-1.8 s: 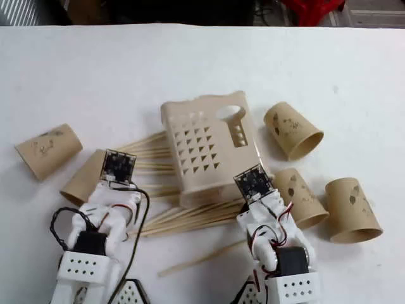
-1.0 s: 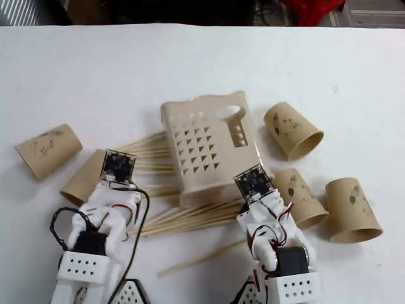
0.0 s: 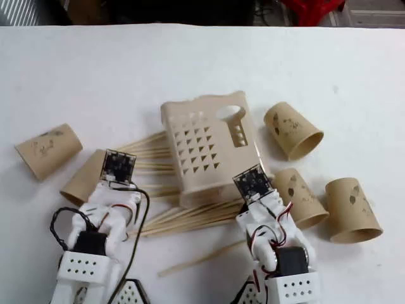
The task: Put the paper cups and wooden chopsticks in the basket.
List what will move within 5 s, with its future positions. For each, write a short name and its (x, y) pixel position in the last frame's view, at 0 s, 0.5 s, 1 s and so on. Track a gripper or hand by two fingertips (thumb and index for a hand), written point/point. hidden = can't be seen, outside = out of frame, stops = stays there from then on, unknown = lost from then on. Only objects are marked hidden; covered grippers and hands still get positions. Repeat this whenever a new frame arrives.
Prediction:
beige plastic basket: (214, 149) (214, 149) (214, 149) (214, 149) (213, 151) (211, 152) (208, 124) (202, 78) (198, 53) (198, 57) (202, 59)
right gripper: (247, 202)/(254, 199) (240, 208)/(249, 202) (246, 203)/(262, 188) (239, 149)/(261, 131) (232, 139)/(257, 125) (224, 128)/(253, 118) (221, 99)/(248, 91) (222, 56)/(242, 52) (220, 35)/(236, 32) (216, 44)/(232, 41) (222, 52)/(239, 50)
human hand: outside outside outside outside outside outside outside outside (219, 259)/(227, 247) (214, 249)/(218, 240) (243, 286)/(248, 275)

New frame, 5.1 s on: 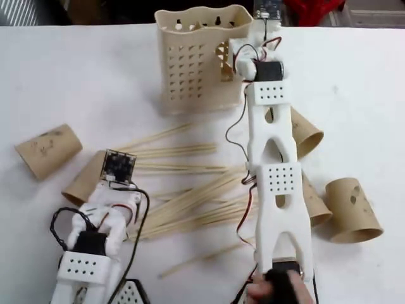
beige plastic basket: (202, 59) (201, 68) (200, 72) (210, 67) (201, 68) (201, 68) (203, 71) (205, 74) (207, 78) (210, 83) (213, 87)
right gripper: (223, 54)/(240, 52) (221, 73)/(239, 69) (216, 76)/(237, 72) (228, 67)/(247, 63) (222, 65)/(255, 48) (221, 65)/(261, 41) (222, 71)/(254, 55) (223, 77)/(247, 69) (227, 83)/(248, 76) (231, 88)/(251, 81) (232, 94)/(258, 86)
human hand: (249, 294)/(254, 282) outside (233, 303)/(239, 296) (265, 297)/(254, 282) (234, 295)/(224, 268) (253, 302)/(242, 277) outside outside outside outside outside

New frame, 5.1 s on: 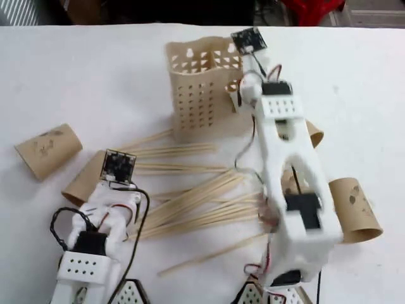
beige plastic basket: (214, 87) (220, 100) (218, 93) (218, 95) (218, 94) (217, 92) (216, 91) (209, 74) (205, 64) (202, 67) (200, 79)
brown paper cup: (293, 130) (293, 130) (293, 130) (293, 130) hidden hidden (293, 130) (301, 127) stops
right gripper: (232, 95)/(260, 87) (238, 119)/(283, 96) (239, 130)/(292, 102) (249, 134)/(294, 110) (266, 100)/(317, 79) (260, 91)/(295, 77) (254, 82)/(272, 76) (246, 64)/(260, 60) (239, 55)/(251, 52) (236, 64)/(248, 62) (236, 86)/(249, 84)

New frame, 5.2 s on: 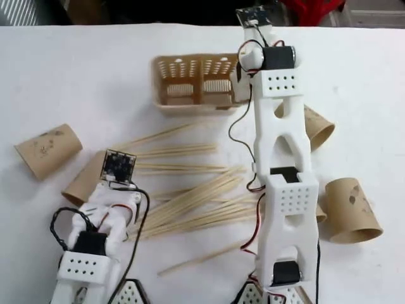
beige plastic basket: (200, 84) (200, 78) (199, 73) stops
brown paper cup: (351, 212) (351, 212) (351, 212) (351, 212) (351, 212) (351, 211) (348, 209) (346, 208) (348, 203) (351, 198) (342, 190)
right gripper: (237, 96)/(249, 94) (235, 84)/(255, 81) (234, 71)/(261, 68) (253, 70)/(284, 66) (302, 96)/(331, 94) (336, 163)/(359, 160) (339, 194)/(361, 181) (342, 226)/(363, 203) (346, 221)/(366, 203) (351, 216)/(368, 203) (347, 201)/(361, 195)

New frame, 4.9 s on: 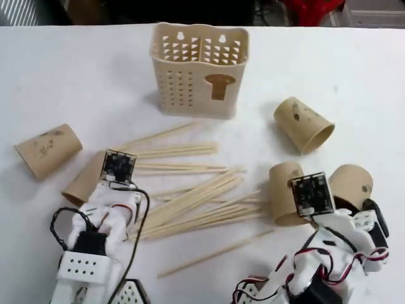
brown paper cup: (346, 198) (312, 136) (272, 71) (247, 63) (221, 54) stops
right gripper: (347, 208)/(363, 201) (325, 145)/(337, 142) (286, 78)/(298, 75) (262, 66)/(275, 64) (239, 54)/(251, 52) (277, 82)/(293, 84) (315, 111)/(335, 115) (322, 140)/(344, 143) (312, 141)/(337, 123) (313, 131)/(340, 105) (310, 131)/(331, 112)

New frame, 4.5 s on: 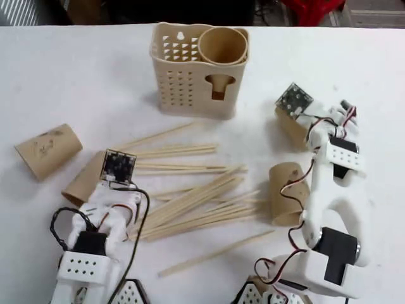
brown paper cup: (303, 124) (301, 125) (299, 127) (280, 111) (240, 63) (232, 30) (226, 32) (225, 33) (225, 35) stops
right gripper: (313, 131)/(340, 105) (310, 131)/(331, 112) (307, 131)/(323, 120) (289, 115)/(301, 108) (253, 65)/(267, 56) (245, 35)/(259, 29) (238, 37)/(252, 31) (236, 38)/(250, 32) stops

